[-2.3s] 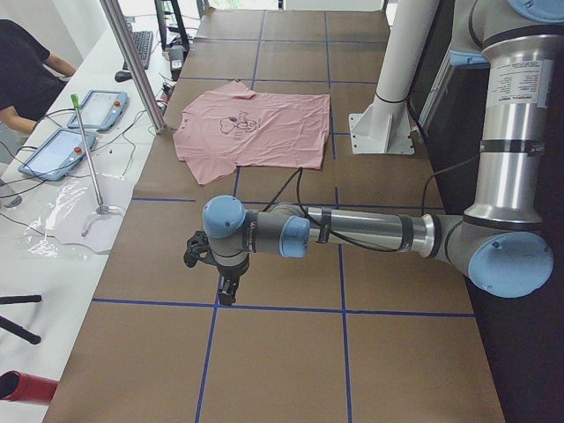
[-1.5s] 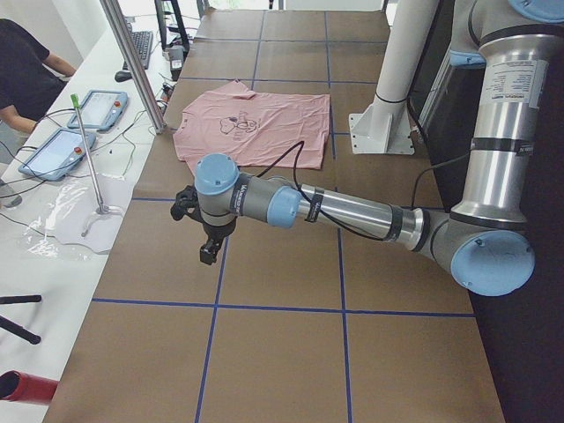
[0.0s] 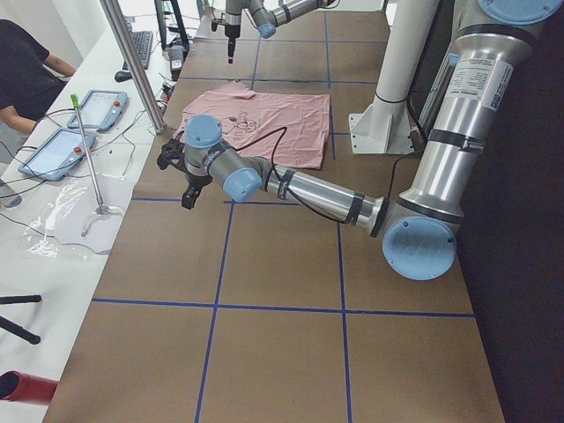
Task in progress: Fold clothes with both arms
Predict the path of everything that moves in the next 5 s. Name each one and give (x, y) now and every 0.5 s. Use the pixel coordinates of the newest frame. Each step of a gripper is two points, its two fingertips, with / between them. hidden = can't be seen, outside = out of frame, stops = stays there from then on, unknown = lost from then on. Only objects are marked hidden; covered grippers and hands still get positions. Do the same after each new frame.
robot's left gripper: (191, 205)/(204, 182) (190, 201)/(203, 178) (190, 199)/(204, 176) (190, 199)/(204, 176) (190, 199)/(204, 176) (191, 201)/(204, 178) (191, 202)/(204, 179) (190, 201)/(203, 178) (193, 184)/(202, 162) (201, 178)/(205, 160) (200, 188)/(204, 171)
robot's right gripper: (232, 65)/(233, 58) (238, 82)/(238, 74) (239, 85)/(239, 77) (239, 85)/(239, 81) (236, 82)/(236, 82) (229, 84)/(229, 84) (225, 101)/(225, 101) (222, 107)/(222, 102) (228, 99)/(230, 90) (239, 73)/(241, 63) (242, 59)/(242, 50)

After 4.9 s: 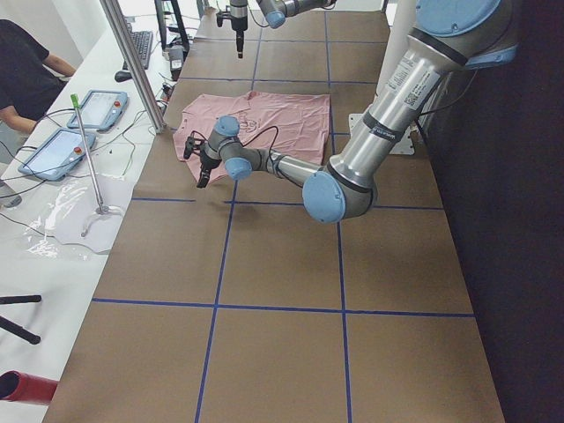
robot's left gripper: (200, 187)/(203, 170) (199, 189)/(203, 173) (198, 190)/(202, 176) (198, 186)/(200, 180) (199, 170)/(199, 170) (213, 134)/(213, 134) (218, 129)/(218, 128) (218, 129)/(218, 120) (229, 128)/(229, 111) (248, 138)/(249, 120) (253, 139)/(255, 120)
robot's right gripper: (241, 60)/(242, 51) (242, 58)/(242, 49) (242, 58)/(242, 49) (242, 58)/(242, 49) (242, 58)/(242, 49) (242, 58)/(243, 49) (243, 58)/(244, 50) (243, 60)/(244, 51) (252, 62)/(253, 54) (278, 72)/(282, 64) (302, 91)/(306, 83)

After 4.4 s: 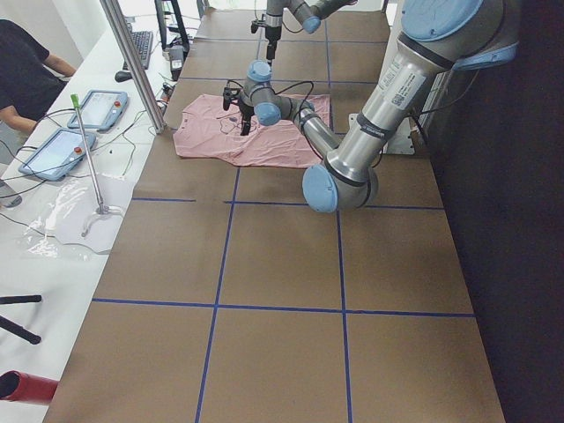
robot's left gripper: (243, 136)/(244, 118) (253, 140)/(255, 121) (256, 138)/(257, 119) (258, 138)/(260, 120) (259, 138)/(260, 119) (259, 137)/(260, 119) (259, 137)/(260, 119) (259, 137)/(261, 118) (263, 140)/(263, 122) (305, 151)/(297, 135) (331, 158)/(320, 144)
robot's right gripper: (271, 68)/(274, 61) (295, 86)/(300, 78) (313, 98)/(316, 89) (320, 101)/(323, 91) (324, 101)/(327, 91) (325, 101)/(327, 92) (326, 101)/(327, 96) (326, 98)/(326, 98) stops

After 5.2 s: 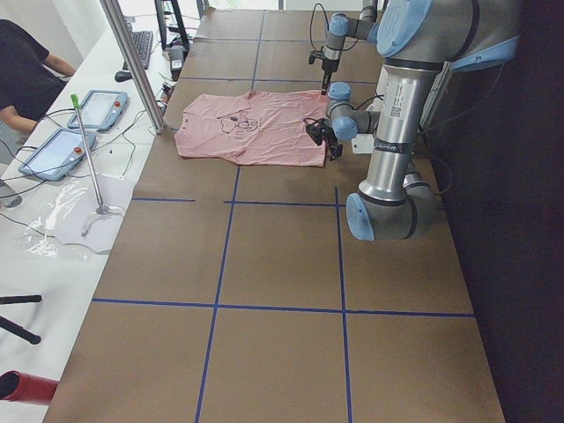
pink T-shirt: (253, 128) (253, 128) (253, 128) (253, 128) (253, 128) (253, 127) (256, 127) (266, 127) (263, 129) (261, 130) (257, 132)
robot's left gripper: (331, 160)/(320, 146) (328, 165)/(317, 152) (327, 166)/(318, 155) (328, 167)/(318, 157) (326, 166)/(320, 159) (323, 162)/(323, 161) (325, 158)/(325, 158) (344, 147)/(344, 147) (353, 140)/(353, 139) (324, 135)/(324, 135) (282, 141)/(282, 141)
robot's right gripper: (324, 96)/(324, 95) (323, 96)/(323, 95) (322, 95)/(322, 95) (321, 95)/(321, 94) (321, 94)/(321, 94) (321, 94)/(321, 93) (322, 88)/(322, 88) (332, 78)/(332, 78) (340, 75)/(340, 75) (308, 78)/(308, 78) (268, 73)/(268, 73)

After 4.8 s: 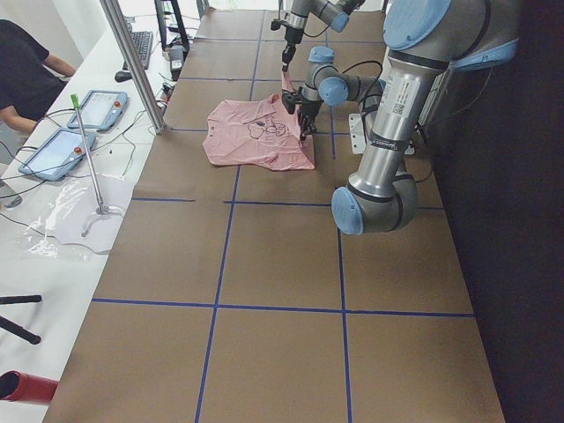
pink T-shirt: (260, 131) (255, 132) (250, 133) (246, 133) stops
robot's left gripper: (303, 140)/(303, 140) (257, 141)/(257, 141) (226, 154)/(226, 153) (217, 165)/(217, 165) (215, 160)/(215, 160) (216, 160)/(215, 158) (220, 161)/(214, 147) (227, 146)/(220, 131) (230, 145)/(224, 130) (232, 147)/(225, 132) (235, 146)/(228, 131)
robot's right gripper: (285, 73)/(286, 73) (252, 76)/(252, 76) (229, 85)/(229, 85) (222, 87)/(222, 87) (222, 89)/(222, 88) (223, 91)/(226, 89) (229, 88)/(236, 84) (251, 89)/(257, 84) (263, 96)/(269, 90) (272, 101)/(278, 94) (276, 103)/(281, 95)

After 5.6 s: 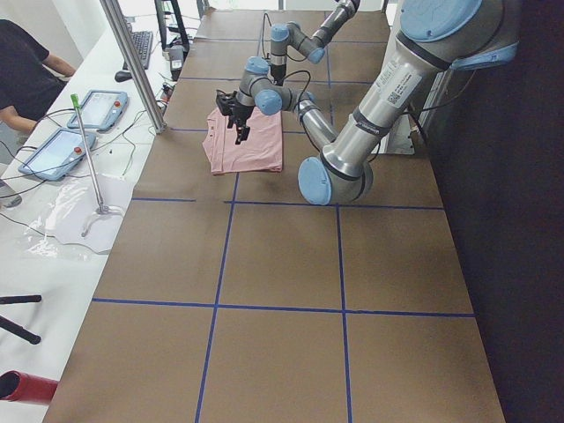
pink T-shirt: (245, 134) (262, 127) (278, 119) (298, 113) (298, 113) (299, 113) (300, 113) (299, 113) (296, 113) stops
robot's left gripper: (237, 145)/(230, 130) (238, 142)/(231, 127) (243, 141)/(237, 126) (251, 142)/(245, 126) (268, 139)/(262, 123) (295, 146)/(286, 133) (303, 154)/(294, 142) (305, 155)/(295, 144) (302, 153)/(298, 148) (297, 148)/(297, 148) (274, 147)/(274, 147)
robot's right gripper: (277, 102)/(279, 99) (278, 98)/(278, 97) (305, 90)/(305, 90) (351, 93)/(351, 92) (351, 95)/(352, 90) (326, 88)/(330, 84) (319, 85)/(324, 82) stops

